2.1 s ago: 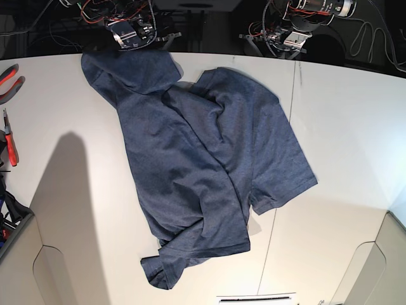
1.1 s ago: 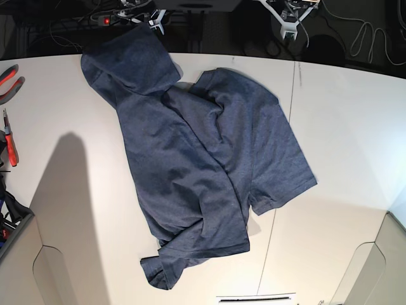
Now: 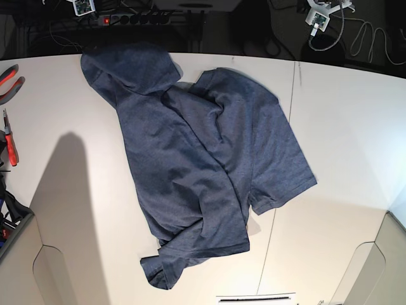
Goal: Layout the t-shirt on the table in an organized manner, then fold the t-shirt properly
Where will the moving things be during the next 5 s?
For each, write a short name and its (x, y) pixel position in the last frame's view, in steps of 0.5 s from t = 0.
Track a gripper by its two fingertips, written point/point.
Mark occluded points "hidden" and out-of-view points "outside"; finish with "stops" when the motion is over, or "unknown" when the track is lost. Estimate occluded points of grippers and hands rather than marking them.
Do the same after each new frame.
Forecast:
robot's left gripper: (294, 7)/(293, 7) (290, 43)/(290, 42) (296, 95)/(295, 94) (281, 98)/(278, 95) (282, 115)/(267, 104) (286, 105)/(274, 97) (281, 119)/(268, 112) (278, 124)/(266, 117) (278, 126)/(266, 119) (279, 133)/(266, 126) (279, 134)/(266, 126)
robot's right gripper: (95, 8)/(95, 8) (96, 47)/(96, 47) (97, 91)/(97, 91) (149, 108)/(133, 114) (216, 181)/(200, 187) (201, 209)/(190, 216) (211, 204)/(198, 213) (212, 198)/(209, 200) (203, 211)/(203, 211) (213, 186)/(201, 194) (193, 206)/(192, 206)

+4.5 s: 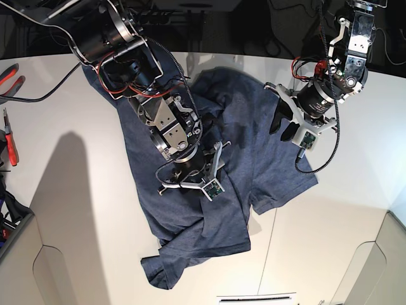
dark blue t-shirt: (198, 156) (198, 156) (197, 156) (191, 158) (183, 160) (167, 161) (149, 161) stops
robot's right gripper: (213, 186)/(201, 194) (193, 206)/(192, 206) (160, 232)/(160, 233) (100, 234)/(100, 234) (72, 212)/(72, 213) (39, 198)/(26, 199) (50, 199)/(37, 200) (98, 215)/(86, 219) (96, 197)/(82, 199) (96, 194)/(90, 194) (77, 200)/(77, 200)

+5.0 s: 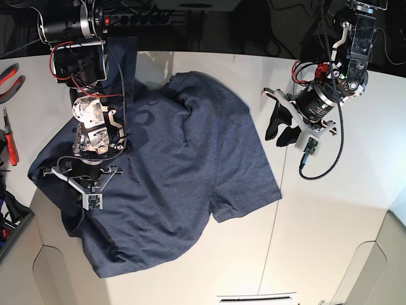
robot's left gripper: (274, 139)/(262, 132) (274, 138)/(262, 131) (274, 138)/(262, 131) (274, 138)/(262, 131) (274, 138)/(262, 131) (246, 167)/(245, 167) (235, 173)/(234, 172) (214, 165)/(213, 165) (191, 133)/(191, 132) (188, 130)/(188, 129) (187, 118)/(187, 117)
robot's right gripper: (77, 200)/(77, 200) (47, 224)/(47, 224) (11, 242)/(11, 242) (21, 238)/(6, 235) (42, 213)/(42, 213) (128, 223)/(128, 223) (134, 230)/(134, 230) (78, 203)/(78, 203) (81, 208)/(81, 208) (81, 211)/(81, 211) (82, 216)/(81, 216)

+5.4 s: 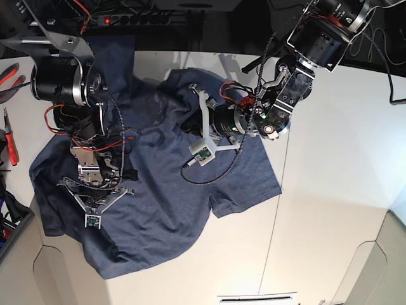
dark blue t-shirt: (147, 161) (153, 149) (152, 144) (152, 143) (152, 143) (152, 143) (152, 143) (153, 141) (154, 140) (166, 144) (190, 152)
robot's left gripper: (187, 113)/(187, 113) (176, 77)/(175, 77) (174, 95)/(174, 94) (225, 171)/(225, 171) (240, 202)/(240, 201) (241, 221)/(240, 221) (202, 219)/(202, 218) (198, 219)/(198, 219) (198, 187)/(197, 187) (245, 199)/(244, 199) (273, 192)/(273, 191)
robot's right gripper: (98, 205)/(98, 205) (141, 219)/(141, 219) (158, 244)/(158, 244) (167, 236)/(167, 236) (225, 193)/(224, 194) (199, 161)/(199, 161) (134, 146)/(134, 146) (142, 115)/(142, 115) (142, 115)/(142, 115) (141, 130)/(141, 130) (139, 176)/(139, 176)

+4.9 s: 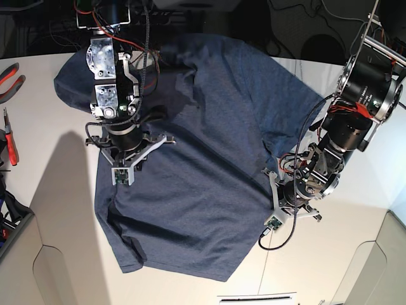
dark blue t-shirt: (190, 152) (190, 152) (190, 152) (190, 154) (193, 161) (200, 168) (202, 168) (203, 168) (207, 169) (209, 170) (207, 173)
robot's left gripper: (273, 193)/(272, 193) (273, 190)/(273, 189) (273, 190)/(273, 189) (273, 190)/(273, 189) (276, 189)/(275, 189) (291, 180)/(290, 180) (274, 163)/(274, 163) (287, 172)/(287, 172) (309, 190)/(309, 190) (294, 231)/(289, 230) (277, 208)/(273, 204)
robot's right gripper: (139, 169)/(139, 169) (138, 169)/(138, 169) (128, 134)/(128, 134) (125, 111)/(125, 111) (125, 143)/(125, 143) (105, 190)/(105, 190) (101, 189)/(101, 189) (130, 186)/(130, 186) (152, 133)/(152, 133) (186, 132)/(186, 132) (202, 114)/(201, 114)

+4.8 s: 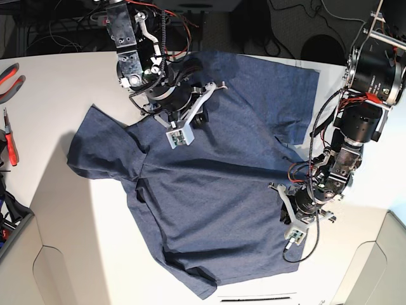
dark blue t-shirt: (209, 170) (204, 177) (199, 184) (195, 186) (191, 179) (190, 175) (192, 175) stops
robot's left gripper: (284, 215)/(279, 212) (278, 197)/(277, 196) (285, 183)/(283, 181) (268, 165)/(266, 164) (195, 131)/(194, 130) (251, 157)/(249, 156) (262, 159)/(261, 158) (262, 159)/(260, 158) (266, 162)/(264, 161) (270, 166)/(265, 165) (319, 194)/(309, 195)
robot's right gripper: (204, 122)/(204, 122) (197, 111)/(197, 111) (154, 126)/(154, 126) (84, 168)/(84, 168) (112, 163)/(112, 163) (150, 151)/(150, 151) (114, 154)/(114, 154) (149, 189)/(149, 189) (178, 147)/(178, 147) (154, 140)/(154, 140) (153, 139)/(153, 139)

